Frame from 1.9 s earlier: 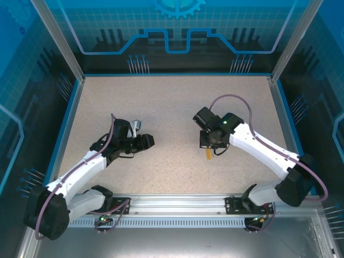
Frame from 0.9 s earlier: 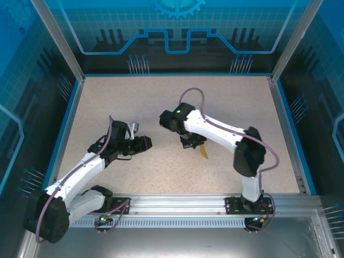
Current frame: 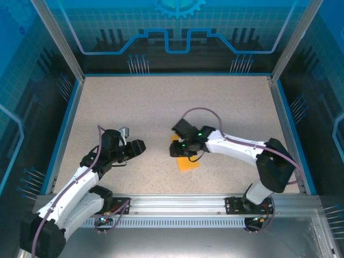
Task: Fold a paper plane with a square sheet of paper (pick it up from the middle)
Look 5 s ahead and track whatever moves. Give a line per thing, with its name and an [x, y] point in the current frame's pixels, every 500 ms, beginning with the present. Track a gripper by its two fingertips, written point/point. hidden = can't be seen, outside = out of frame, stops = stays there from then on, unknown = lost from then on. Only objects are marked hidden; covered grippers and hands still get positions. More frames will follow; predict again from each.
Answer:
robot's left gripper: [137, 149]/[145, 146] [142, 152]/[149, 149] [142, 154]/[150, 151] [144, 150]/[152, 147] [143, 141]/[156, 137] [155, 143]/[166, 138] [169, 138]/[174, 135] [173, 140]/[177, 137] [172, 144]/[175, 142] stops
robot's right gripper: [173, 154]/[179, 153] [177, 160]/[180, 160] [167, 158]/[172, 160] [186, 144]/[206, 147] [201, 143]/[220, 147] [191, 149]/[206, 153] [184, 153]/[193, 156] [181, 152]/[190, 155] [181, 155]/[191, 158] [180, 156]/[188, 159] [175, 154]/[184, 157]

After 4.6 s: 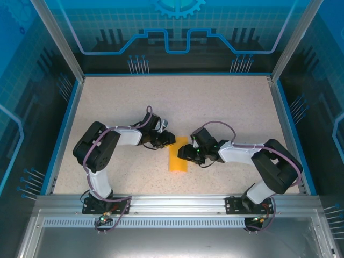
robot's left gripper: [172, 144]/[175, 143] [172, 144]/[175, 142] [172, 144]/[175, 142] [171, 144]/[175, 142] [167, 144]/[173, 142] [169, 157]/[177, 163] [169, 166]/[178, 176] [171, 162]/[179, 171] [173, 163]/[174, 164] [171, 161]/[171, 161] [169, 160]/[170, 160]
robot's right gripper: [179, 156]/[188, 159] [175, 153]/[184, 157] [177, 146]/[186, 150] [179, 148]/[186, 150] [182, 154]/[184, 155] [182, 154]/[183, 154] [181, 152]/[182, 153] [180, 152]/[182, 153] [180, 152]/[182, 153] [184, 148]/[188, 150] [177, 139]/[177, 139]

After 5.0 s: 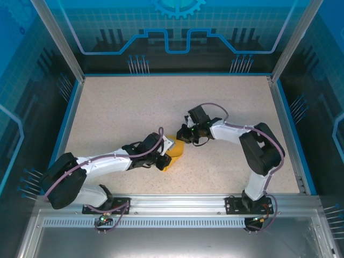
robot's right gripper: [177, 139]/[178, 139] [177, 144]/[177, 144] [177, 144]/[177, 144] [177, 144]/[177, 145] [177, 144]/[177, 145] [177, 144]/[177, 145] [177, 145]/[177, 145] [177, 144]/[177, 144] [186, 145]/[186, 145] [172, 165]/[172, 165] [166, 166]/[166, 166]

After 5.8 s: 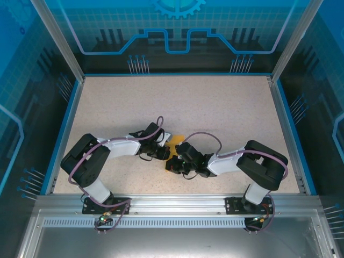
robot's right gripper: [166, 167]/[166, 167] [166, 169]/[166, 169] [170, 160]/[170, 160] [173, 162]/[173, 162] [175, 159]/[175, 159] [177, 152]/[177, 152] [178, 154]/[178, 154] [182, 152]/[182, 152] [183, 148]/[183, 148] [185, 149]/[185, 149] [177, 153]/[177, 153]

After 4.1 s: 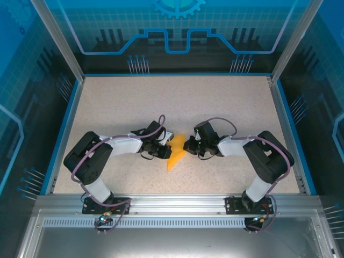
robot's left gripper: [169, 156]/[169, 156] [169, 156]/[169, 156] [169, 156]/[170, 156] [164, 148]/[168, 149] [169, 155]/[170, 155] stops
robot's right gripper: [184, 148]/[184, 148] [185, 148]/[185, 148] [177, 155]/[177, 155] [177, 154]/[177, 154] [176, 155]/[176, 155] [167, 165]/[167, 165] [167, 166]/[167, 166] [169, 165]/[169, 165] [176, 159]/[176, 159] [181, 152]/[181, 152] [186, 151]/[186, 151]

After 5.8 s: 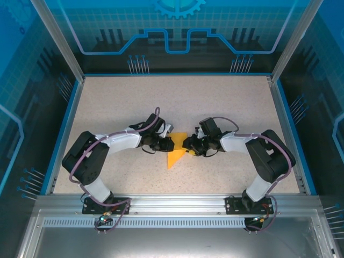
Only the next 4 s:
robot's left gripper: [171, 149]/[173, 149] [170, 149]/[172, 149] [166, 142]/[171, 142] [170, 159]/[178, 162] [168, 160]/[177, 163] [167, 159]/[173, 161] [169, 159]/[170, 160] [163, 162]/[163, 162] [163, 162]/[163, 162]
robot's right gripper: [183, 148]/[187, 151] [180, 147]/[184, 149] [177, 148]/[178, 148] [177, 149]/[178, 149] [176, 147]/[177, 147] [176, 147]/[177, 148] [176, 147]/[177, 147] [175, 144]/[179, 146] [179, 144]/[188, 145]

